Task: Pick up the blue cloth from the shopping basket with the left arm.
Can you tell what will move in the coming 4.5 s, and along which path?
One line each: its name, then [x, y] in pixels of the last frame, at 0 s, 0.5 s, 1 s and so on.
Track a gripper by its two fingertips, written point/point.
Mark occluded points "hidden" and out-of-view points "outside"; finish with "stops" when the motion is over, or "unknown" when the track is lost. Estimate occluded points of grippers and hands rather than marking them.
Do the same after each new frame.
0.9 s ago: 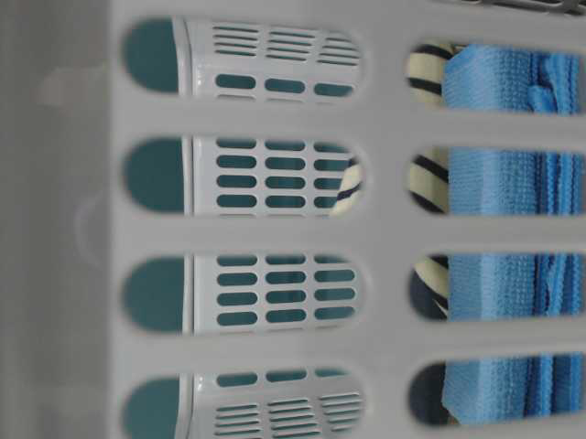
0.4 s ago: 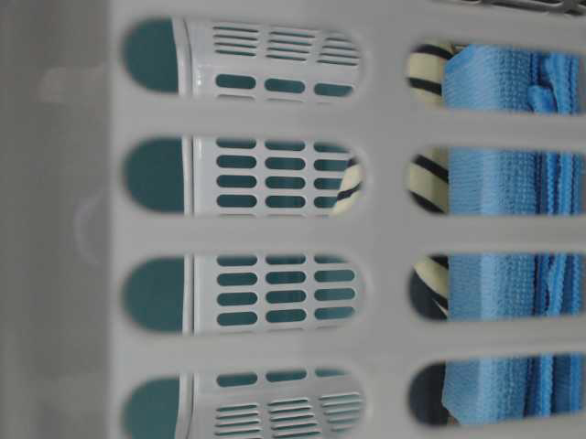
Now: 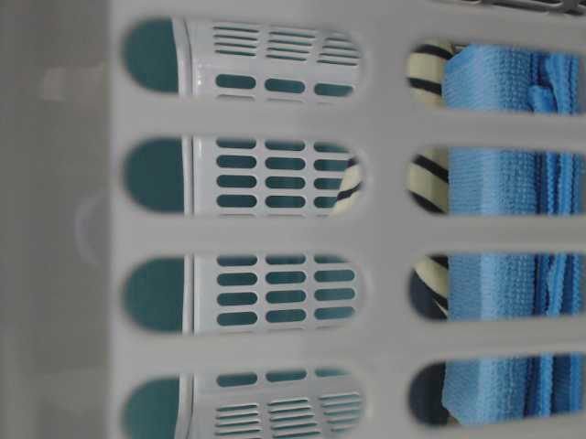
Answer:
blue cloth: [515, 234] [515, 234] [514, 234] [513, 234] [397, 235] [146, 236] hidden hidden hidden hidden
gripper: outside [218, 288]/[209, 329] [349, 258]/[331, 332] [479, 227]/[453, 335] [434, 215]/[412, 313] [179, 224]/[174, 261] outside outside outside outside

